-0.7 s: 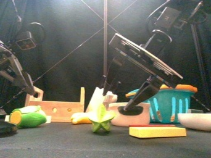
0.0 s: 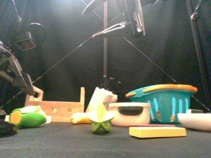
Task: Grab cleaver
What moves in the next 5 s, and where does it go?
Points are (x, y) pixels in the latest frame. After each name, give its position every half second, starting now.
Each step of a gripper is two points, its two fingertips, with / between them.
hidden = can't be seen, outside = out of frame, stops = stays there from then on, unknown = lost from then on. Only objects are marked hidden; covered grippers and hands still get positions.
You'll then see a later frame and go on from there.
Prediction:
right gripper: (82, 14)/(93, 36) (85, 26)/(94, 46) (89, 39)/(96, 55) (90, 45)/(97, 60) (89, 43)/(96, 58) (88, 40)/(95, 56) (88, 39)/(94, 55) (88, 39)/(94, 55) (93, 40)/(99, 55) (131, 73)/(143, 84) (122, 57)/(133, 72)

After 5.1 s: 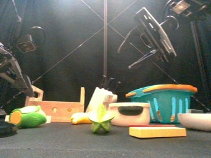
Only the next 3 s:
right gripper: (118, 52)/(129, 68) (118, 54)/(130, 67) (110, 59)/(119, 68) (100, 66)/(109, 73) (96, 71)/(104, 76) (96, 74)/(104, 78) (99, 80)/(105, 82)

